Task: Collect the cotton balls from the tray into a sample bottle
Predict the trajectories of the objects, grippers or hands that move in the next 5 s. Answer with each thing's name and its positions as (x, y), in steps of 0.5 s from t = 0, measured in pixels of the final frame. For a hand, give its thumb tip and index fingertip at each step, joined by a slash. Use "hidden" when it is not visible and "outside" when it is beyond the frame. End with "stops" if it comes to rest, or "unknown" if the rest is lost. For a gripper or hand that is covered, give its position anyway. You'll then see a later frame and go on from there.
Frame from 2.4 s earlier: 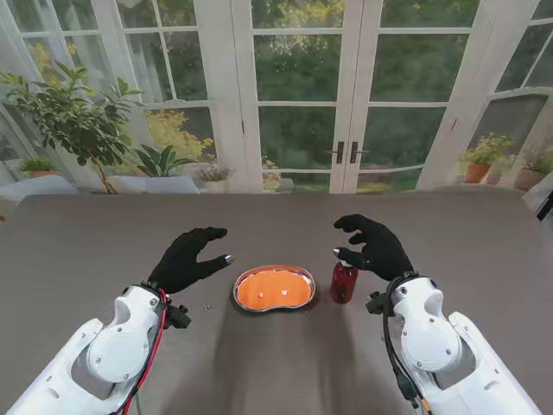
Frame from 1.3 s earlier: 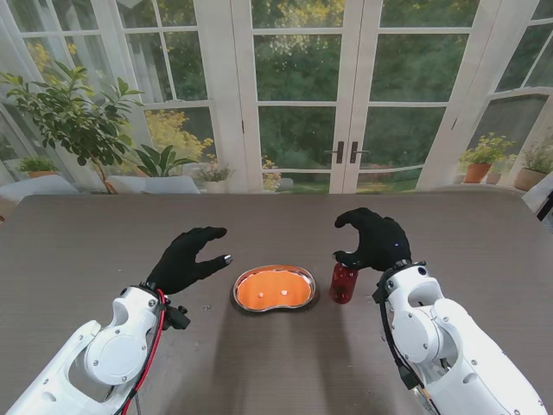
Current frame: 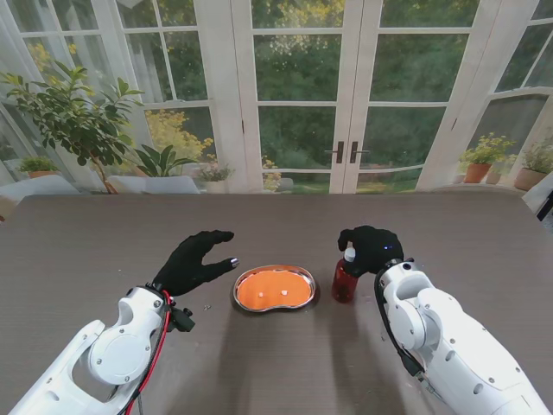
dark red sample bottle: (345, 279) (347, 272) (332, 258) (311, 240) (289, 234) (277, 234) (272, 233) (271, 235) (270, 236) (258, 246) (251, 254)
white bottle cap: (350, 254) (352, 251) (341, 237) (326, 218) (307, 211) (297, 213) (292, 215) (292, 216) (291, 211) (279, 223) (272, 235)
left black-gloved robot hand: (237, 262)/(233, 234) (238, 263)/(235, 236) (249, 267)/(247, 233) (262, 273)/(262, 229) (277, 270)/(277, 222) (283, 260)/(280, 214) (288, 253)/(279, 210) (291, 253)/(273, 218) (290, 252)/(270, 219) (275, 264)/(255, 228) (264, 274)/(246, 236)
right black-gloved robot hand: (344, 266)/(341, 249) (345, 263)/(344, 250) (331, 249)/(332, 236) (313, 231)/(316, 219) (295, 223)/(296, 211) (282, 225)/(285, 213) (275, 226)/(278, 214) (273, 228)/(278, 217) (270, 223)/(272, 205) (274, 217)/(277, 195) (280, 232)/(282, 211)

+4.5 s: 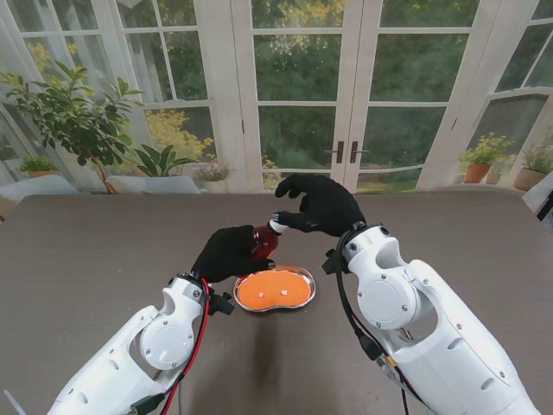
dark red sample bottle: (257, 246) (251, 255) stops
white bottle cap: (278, 224) (272, 235) stops
left black-gloved robot hand: (274, 265)/(254, 228) (264, 275)/(246, 236) stops
right black-gloved robot hand: (274, 217)/(277, 195) (279, 232)/(281, 211) (277, 244)/(277, 220) (274, 241)/(279, 226) (274, 242)/(277, 224) (276, 240)/(278, 221) (273, 237)/(283, 227) (277, 239)/(279, 226) (283, 244)/(274, 219) (278, 241)/(283, 224) (274, 244)/(280, 228)

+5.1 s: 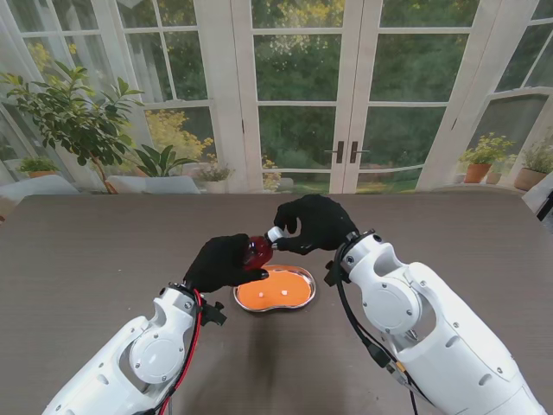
right black-gloved robot hand: (274, 245)/(279, 228) (282, 246)/(269, 223) (278, 243)/(278, 225) (277, 243)/(280, 224) (277, 244)/(277, 221) (278, 245)/(274, 218) (275, 242)/(281, 228) (279, 244)/(275, 228) (280, 252)/(269, 214) (276, 245)/(280, 226) (278, 247)/(277, 227)

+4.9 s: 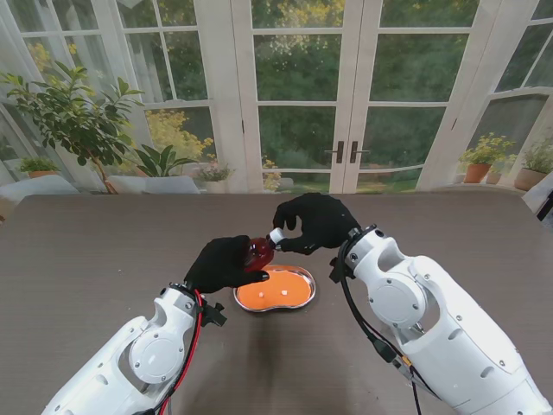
white bottle cap: (277, 236) (278, 236) (278, 236) (278, 236) (278, 237) (277, 237) (279, 235) (287, 229) (302, 226) (324, 241) (334, 264)
left black-gloved robot hand: (268, 277)/(250, 239) (268, 277)/(250, 239) (268, 277)/(250, 239) (268, 277)/(250, 239) (267, 277)/(249, 239) (266, 277)/(248, 239) (265, 277)/(248, 239) (265, 277)/(248, 239) (265, 277)/(247, 239) (261, 275)/(242, 237) (257, 275)/(238, 238)
right black-gloved robot hand: (277, 246)/(278, 227) (280, 248)/(273, 227) (276, 247)/(275, 219) (273, 244)/(283, 229) (277, 247)/(281, 229) (279, 248)/(276, 229) (280, 246)/(279, 226) (288, 240)/(287, 220) (302, 237)/(303, 218) (324, 251)/(325, 234) (334, 271)/(332, 256)

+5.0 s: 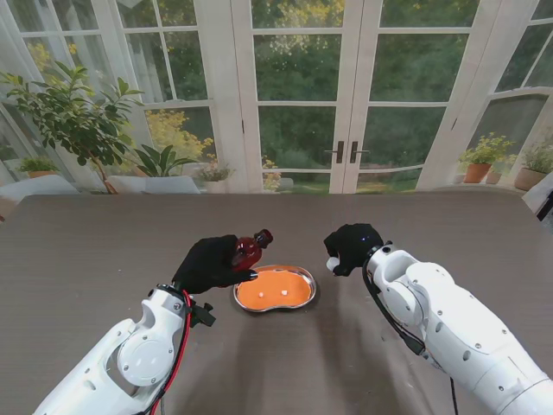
white bottle cap: (334, 264) (338, 277) (342, 282) (346, 284) (346, 287) (346, 290) (348, 291) (348, 292) (348, 292) hidden hidden
right black-gloved robot hand: (334, 271)/(332, 256) (340, 283)/(334, 268) (344, 288)/(339, 274) (347, 291)/(343, 276) (346, 294)/(343, 279) (346, 297)/(343, 281) (347, 294)/(345, 275) (340, 275)/(340, 259) (305, 265)/(303, 253) (276, 276)/(273, 262) (270, 288)/(267, 276)

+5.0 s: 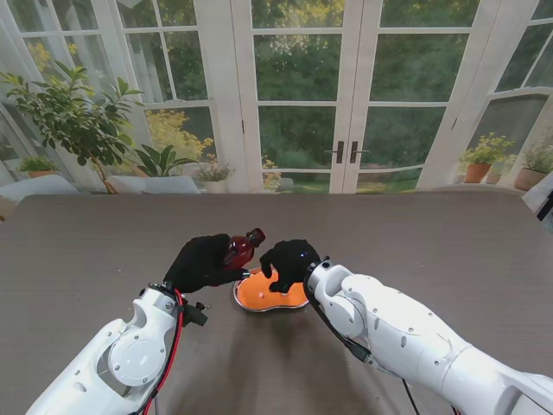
right black-gloved robot hand: (270, 288)/(267, 276) (268, 291)/(263, 279) (265, 294)/(260, 282) (262, 297)/(257, 284) (263, 298)/(260, 288) (264, 299)/(260, 290) (262, 299)/(259, 290) (258, 299)/(257, 289) stops

